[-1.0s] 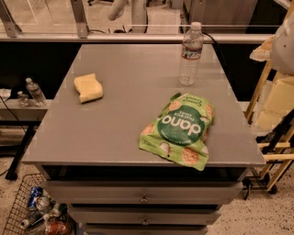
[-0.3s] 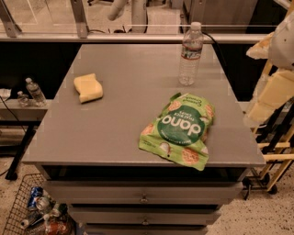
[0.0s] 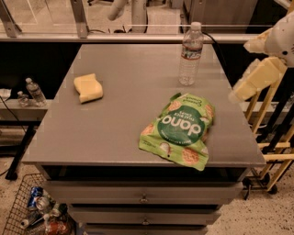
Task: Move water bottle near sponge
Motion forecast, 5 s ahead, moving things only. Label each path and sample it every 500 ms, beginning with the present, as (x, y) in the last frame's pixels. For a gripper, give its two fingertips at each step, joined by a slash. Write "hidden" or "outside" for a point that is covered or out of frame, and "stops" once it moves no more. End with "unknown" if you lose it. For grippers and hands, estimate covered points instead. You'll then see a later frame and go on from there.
clear water bottle: (191, 55) (191, 55) (191, 55) (191, 55) (191, 55) (191, 55) (189, 55) (185, 53) (181, 49) (178, 39) (169, 38)
robot gripper with yellow fingers: (232, 99)/(245, 46) (210, 79)/(234, 42) (205, 81)/(231, 44) (196, 73)/(220, 41) (187, 66)/(209, 38) (179, 62)/(198, 37) (174, 58)/(188, 39) (170, 53)/(180, 41) (170, 45)/(175, 39) (168, 36)/(172, 29) (159, 35)/(164, 28)

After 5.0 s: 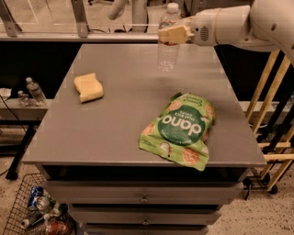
clear water bottle: (169, 38) (142, 37) (122, 42) (110, 50) (106, 58) (104, 62) (103, 64) (102, 64) (100, 65) stops
yellow sponge: (89, 88) (89, 88) (89, 88) (89, 88) (89, 88) (87, 88) (86, 88) (85, 88) (84, 89) stops
robot gripper with yellow fingers: (159, 35)/(164, 28) (131, 34)/(136, 27) (111, 40)/(116, 32) (99, 49)/(103, 40) (94, 56)/(98, 48) (92, 59)/(96, 50) (91, 61)/(96, 52) (90, 61)/(95, 53) (88, 62)/(92, 54) (86, 69)/(92, 50) (89, 73)/(95, 49)

